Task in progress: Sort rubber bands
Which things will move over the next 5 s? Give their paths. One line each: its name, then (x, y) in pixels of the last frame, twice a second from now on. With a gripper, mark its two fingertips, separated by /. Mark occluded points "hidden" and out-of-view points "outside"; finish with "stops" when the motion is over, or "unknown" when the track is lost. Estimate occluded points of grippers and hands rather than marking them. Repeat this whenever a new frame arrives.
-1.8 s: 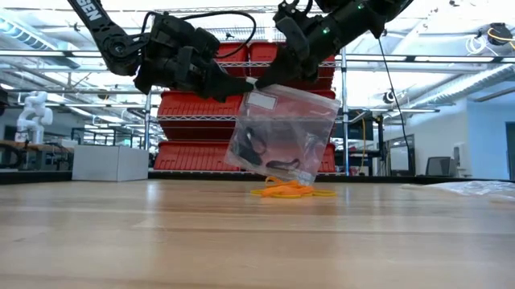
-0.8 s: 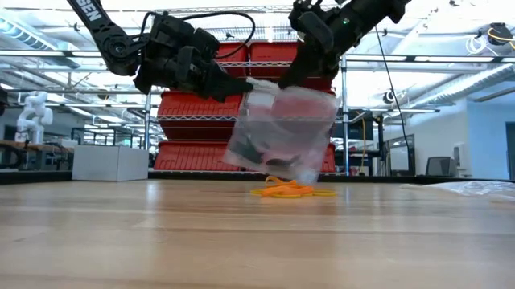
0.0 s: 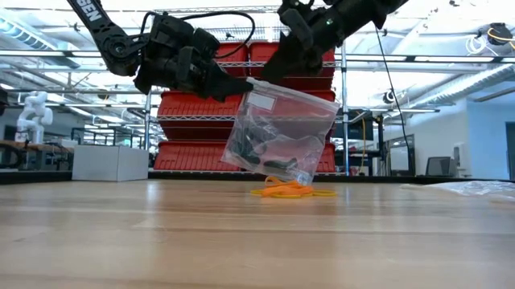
clear zip bag with black rubber bands: (280, 132) (280, 132) (277, 134) (281, 132) (282, 132) (281, 135) (281, 138) (266, 169) (262, 177) (247, 177) (239, 177)
robot's left gripper: (252, 87)/(252, 87) (252, 87)/(252, 87) (252, 89)/(252, 89) (252, 88)/(252, 88) (252, 90)/(252, 90) (252, 90)/(252, 90) (253, 96)/(252, 95) (229, 136)/(230, 136) (235, 146)/(236, 145) (229, 180)/(229, 180) (208, 144)/(208, 144)
robot's right gripper: (260, 76)/(265, 80) (259, 87)/(261, 89) (266, 94)/(266, 94) (283, 94)/(283, 94) (314, 105)/(314, 105) (333, 111)/(333, 111) (331, 112)/(331, 111) (335, 111)/(334, 110) (331, 113)/(332, 112) (341, 130)/(341, 130) (339, 135)/(339, 135)

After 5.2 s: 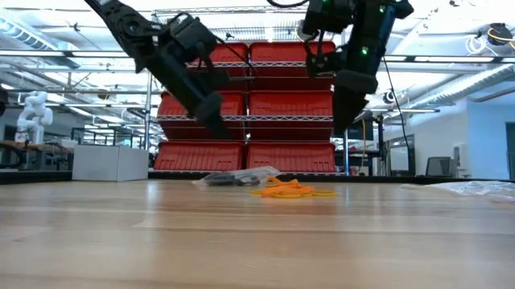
clear zip bag with black rubber bands: (238, 177) (238, 177) (221, 177) (194, 177) (191, 177) (178, 177) stops
robot's left gripper: (230, 137)/(230, 137) (239, 170)/(239, 170) (215, 186)/(215, 186) (202, 141)/(202, 141) (249, 163)/(249, 163) (216, 184)/(216, 184) (226, 159)/(226, 159) (148, 181)/(148, 181) (140, 170)/(140, 170) (223, 154)/(223, 154) (234, 179)/(234, 179)
robot's right gripper: (338, 137)/(338, 137) (343, 165)/(343, 165) (342, 164)/(342, 164) (343, 164)/(343, 164) (341, 163)/(341, 163) (344, 164)/(344, 164) (342, 164)/(342, 164) stops

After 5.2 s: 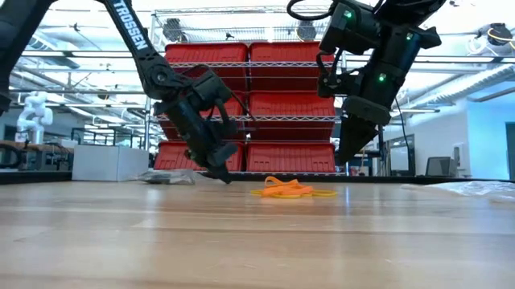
empty clear zip bag: (463, 188) (463, 188) (463, 188) (457, 187) (418, 174) (344, 141) (317, 123) (307, 114) (303, 112) (300, 115) (299, 117)
robot's left gripper: (228, 183)/(228, 183) (231, 151)/(231, 151) (239, 119)/(239, 119) (237, 121)/(237, 121) (240, 118)/(240, 117) (252, 91)/(252, 90) (258, 84)/(255, 77) (263, 74)/(259, 67) (263, 67)/(261, 65) (262, 69)/(262, 68) (262, 70)/(262, 70)
robot's right gripper: (340, 162)/(340, 162) (356, 153)/(356, 153) (420, 173)/(425, 169) (428, 191)/(435, 187) (389, 164)/(390, 163) (329, 98)/(329, 98) (317, 74)/(317, 74) (309, 63)/(309, 63) (306, 60)/(306, 60) (292, 48)/(294, 50) (264, 59)/(268, 64)

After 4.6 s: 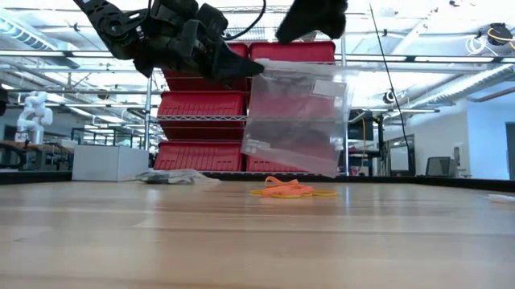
empty clear zip bag: (299, 116) (298, 119) (294, 123) (291, 120) (293, 121) (296, 121) (296, 121) (296, 122) (297, 123) (295, 124) (292, 124)
robot's right gripper: (277, 37)/(280, 42) (262, 59)/(266, 64) (265, 69)/(266, 69) (291, 81)/(291, 81) (291, 65)/(294, 67) (281, 65)/(286, 70) (277, 71)/(282, 75) (283, 77)/(283, 78) (306, 87)/(306, 87) (331, 96)/(331, 96) (352, 100)/(353, 100)

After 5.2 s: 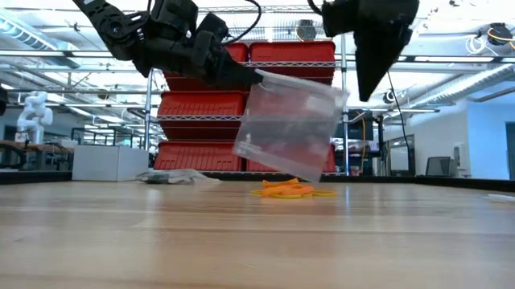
empty clear zip bag: (291, 124) (291, 125) (288, 126) (286, 127) (279, 130) (270, 132) (273, 134) (273, 137) (274, 139) (271, 140) (268, 141)
robot's left gripper: (262, 78)/(262, 78) (261, 78)/(261, 78) (261, 78)/(261, 78) (261, 79)/(261, 79) (260, 85)/(260, 85) (259, 88)/(259, 88) (259, 89)/(259, 89) (259, 89)/(259, 89) (254, 100)/(254, 100) (253, 103)/(253, 103) (252, 104)/(252, 104)
robot's right gripper: (363, 100)/(363, 101) (324, 77)/(325, 77) (289, 81)/(289, 81) (286, 96)/(286, 96) (301, 122)/(301, 122) (284, 116)/(284, 116) (275, 124)/(277, 124) (268, 116)/(276, 117) (295, 77)/(299, 82) (319, 152)/(321, 150) (308, 188)/(310, 184)

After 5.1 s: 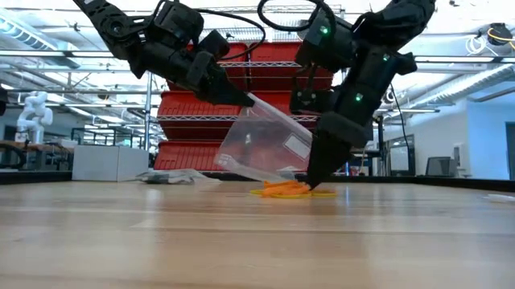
orange rubber band: (292, 189) (289, 155) (286, 121) (302, 133) (290, 148) (270, 160) (277, 159) (301, 151) (294, 127) (286, 98) (286, 100)
tangled orange rubber bands: (283, 188) (280, 163) (276, 139) (300, 156) (298, 171) (289, 182) (275, 187) (257, 188) stops
robot's right gripper: (306, 187)/(307, 184) (308, 167)/(308, 167) (302, 105)/(302, 105) (313, 112)/(313, 112) (328, 158)/(328, 158) (275, 158)/(275, 158) (256, 127)/(256, 127) (303, 135)/(303, 135) (298, 91)/(298, 91) (300, 81)/(300, 81) (299, 82)/(299, 82)

